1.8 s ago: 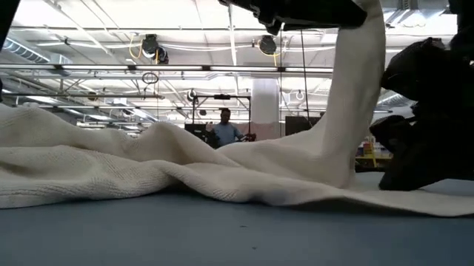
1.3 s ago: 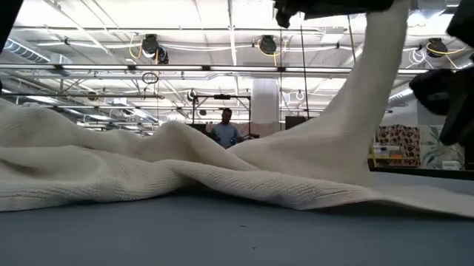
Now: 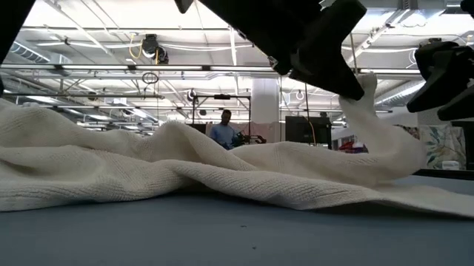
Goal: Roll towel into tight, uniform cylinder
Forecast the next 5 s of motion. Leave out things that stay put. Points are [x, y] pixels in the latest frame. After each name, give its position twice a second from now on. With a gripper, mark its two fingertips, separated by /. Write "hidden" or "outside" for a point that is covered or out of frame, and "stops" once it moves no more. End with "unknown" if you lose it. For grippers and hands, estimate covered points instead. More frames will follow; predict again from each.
white towel: [209, 164] [209, 164] [209, 164] [208, 164] [209, 163] [208, 162] [205, 159] [211, 157] [214, 158] [216, 159] [224, 161]
robot's left gripper: [358, 94]/[359, 94] [362, 91]/[362, 91] [363, 89]/[364, 89] [365, 87]/[367, 88] [369, 83]/[371, 83] [340, 84]/[343, 84] [294, 46]/[296, 45] [354, 47]/[357, 46] [358, 52]/[363, 50] [330, 52]/[343, 51] [166, 121]/[168, 128]
robot's right gripper: [441, 115]/[411, 109] [442, 65]/[407, 70] [383, 99]/[367, 95] [366, 100]/[362, 98] [375, 95]/[357, 91] [372, 102]/[370, 101] [389, 99]/[386, 99] [374, 82]/[353, 81] [368, 72]/[347, 71] [377, 92]/[375, 92] [418, 107]/[417, 107]

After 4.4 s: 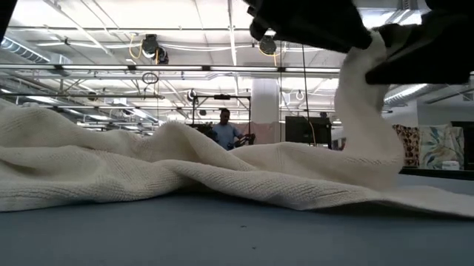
white towel: [215, 159] [223, 161] [231, 163] [251, 163] [271, 157] [294, 152] [289, 157] stops
robot's left gripper: [351, 49]/[366, 45] [188, 111]/[191, 116] [146, 163]/[145, 173] [190, 157]/[190, 157] [227, 115]/[227, 116] [226, 118]/[228, 120] outside outside [383, 14]/outside [382, 16]/outside [459, 58]/outside
robot's right gripper: [367, 78]/[365, 78] [410, 104]/[409, 104] [442, 122]/[441, 122] outside outside [445, 57]/[444, 57] [428, 89]/[427, 89] [428, 91]/[427, 91] [424, 91]/[424, 91] [425, 102]/[425, 102] [426, 103]/[426, 102]

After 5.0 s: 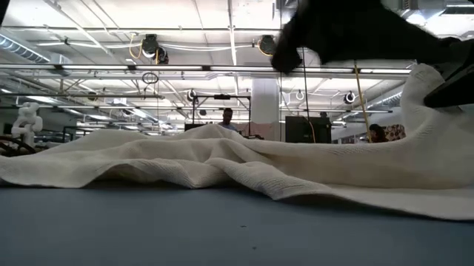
white towel: [287, 159] [273, 163] [267, 166] [267, 167] [267, 167] [270, 166] [288, 167] [289, 168] [286, 169] stops
robot's left gripper: [459, 58]/outside outside outside outside [465, 245]/outside outside outside outside outside outside outside
robot's right gripper: [426, 103]/[426, 102] [426, 103]/[426, 103] [431, 104]/[430, 104] [432, 123]/[431, 123] [435, 132]/[435, 132] outside outside outside outside outside outside

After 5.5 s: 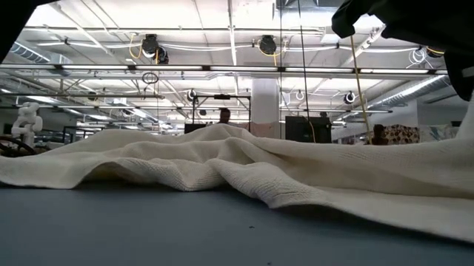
white towel: [283, 170] [300, 160] [315, 149] [311, 154] [304, 158] [310, 149] [314, 146] [302, 157] [293, 165] [290, 167] [285, 166]
robot's left gripper: outside [460, 26]/[462, 26] [419, 9]/[420, 9] [396, 34]/[397, 34] [390, 42]/[390, 42] outside outside [432, 48]/[434, 48] [412, 87]/[413, 88] [434, 96]/[436, 96] [439, 90]/[441, 90]
robot's right gripper: outside outside outside outside outside [469, 161]/[459, 158] [454, 160]/[453, 160] outside/[472, 184] outside outside outside

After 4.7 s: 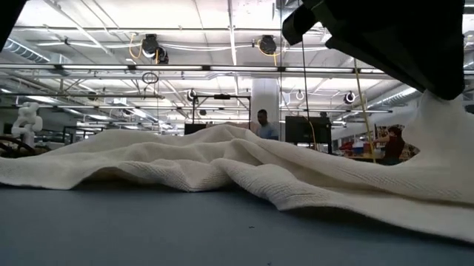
white towel: [289, 168] [283, 166] [282, 167] [283, 168] [281, 169] [279, 170] [278, 170] [278, 170] [282, 167] stops
robot's left gripper: [446, 89]/[448, 89] [423, 98]/[426, 99] [422, 121]/[425, 122] [420, 123]/[423, 124] [460, 100]/[465, 100] [464, 81]/[468, 81] outside outside [455, 69]/[458, 70] [448, 47]/[452, 47] [437, 97]/[440, 97]

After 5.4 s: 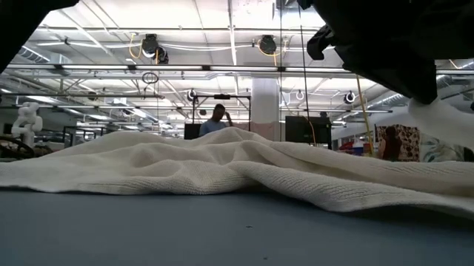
robot's left gripper: [425, 95]/[428, 95] [426, 93]/[429, 94] [431, 76]/[434, 77] [435, 78]/[438, 78] [433, 86]/[436, 86] [431, 86]/[434, 87] [453, 82]/[456, 83] outside outside outside outside

